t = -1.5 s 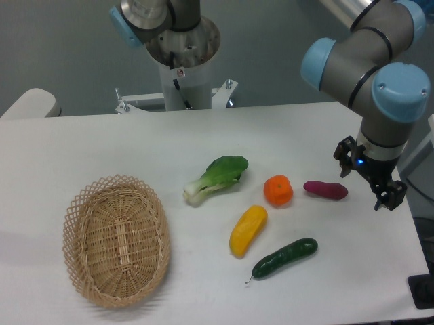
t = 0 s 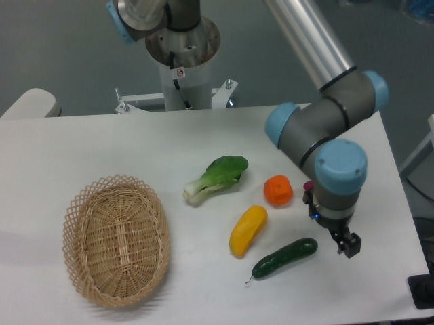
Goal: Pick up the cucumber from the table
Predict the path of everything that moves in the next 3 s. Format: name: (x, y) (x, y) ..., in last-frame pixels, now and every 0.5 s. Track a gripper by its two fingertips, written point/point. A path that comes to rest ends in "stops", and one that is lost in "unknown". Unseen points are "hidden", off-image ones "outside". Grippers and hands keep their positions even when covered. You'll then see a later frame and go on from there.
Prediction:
dark green cucumber: (285, 258) (285, 258) (285, 258) (285, 258) (280, 265) (238, 257) (207, 251)
gripper: (341, 249)/(317, 218) (321, 260)/(295, 232) (302, 263)/(278, 234) (289, 258)/(282, 248) (291, 263)/(284, 255) (232, 259)/(223, 251) (212, 245)/(203, 237)

